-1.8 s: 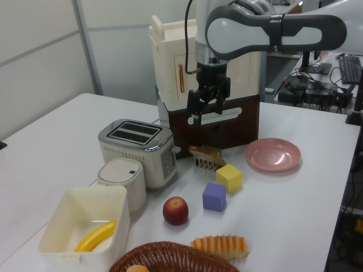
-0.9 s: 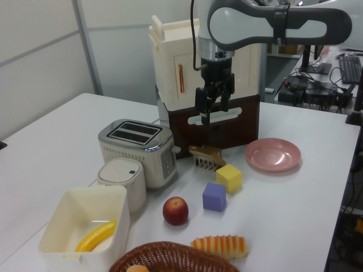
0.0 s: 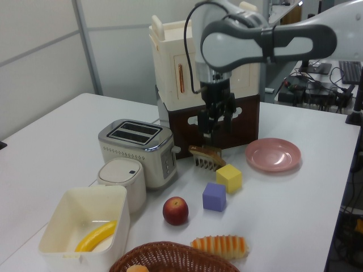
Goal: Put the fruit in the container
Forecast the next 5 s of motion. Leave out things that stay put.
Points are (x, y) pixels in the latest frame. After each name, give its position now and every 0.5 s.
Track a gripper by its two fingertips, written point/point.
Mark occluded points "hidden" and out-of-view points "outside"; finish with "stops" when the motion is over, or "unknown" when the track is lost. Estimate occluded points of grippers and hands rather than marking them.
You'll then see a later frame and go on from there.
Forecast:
gripper: (228, 131)/(212, 144) (225, 136)/(209, 150) (214, 150)/(199, 165) (203, 160)/(189, 177) (191, 168)/(175, 185) (189, 182)/(174, 200) (182, 196)/(167, 215) (181, 193)/(166, 213) (182, 193)/(169, 213) (184, 197)/(171, 217) (184, 200)/(174, 218)

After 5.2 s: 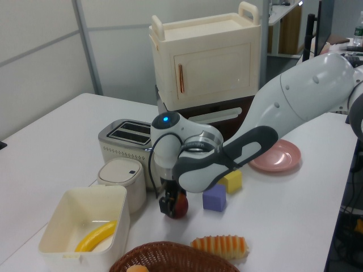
red apple: (176, 205) (167, 165) (150, 159) (125, 175) (110, 180) (104, 193) (103, 203) (100, 218) (94, 236) stops
yellow banana: (95, 236) (95, 236) (95, 236) (95, 236) (95, 236) (95, 236) (95, 236) (89, 237) (78, 237) stops
gripper: (183, 198)/(172, 216) (176, 158)/(160, 173) (161, 148)/(144, 164) (134, 164)/(118, 182) (118, 168)/(104, 190) (112, 183)/(99, 205) (111, 195)/(99, 218) (112, 192)/(98, 218) (113, 181)/(98, 207) (173, 131)/(153, 152) (224, 102)/(202, 115)

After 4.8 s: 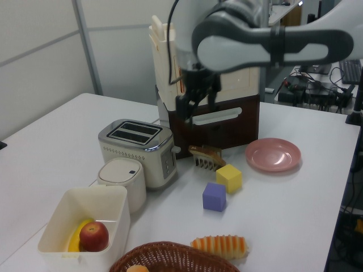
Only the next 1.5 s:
gripper: (211, 108)/(190, 126) (231, 101)/(209, 113) (229, 109)/(208, 122) (230, 108)/(210, 121)

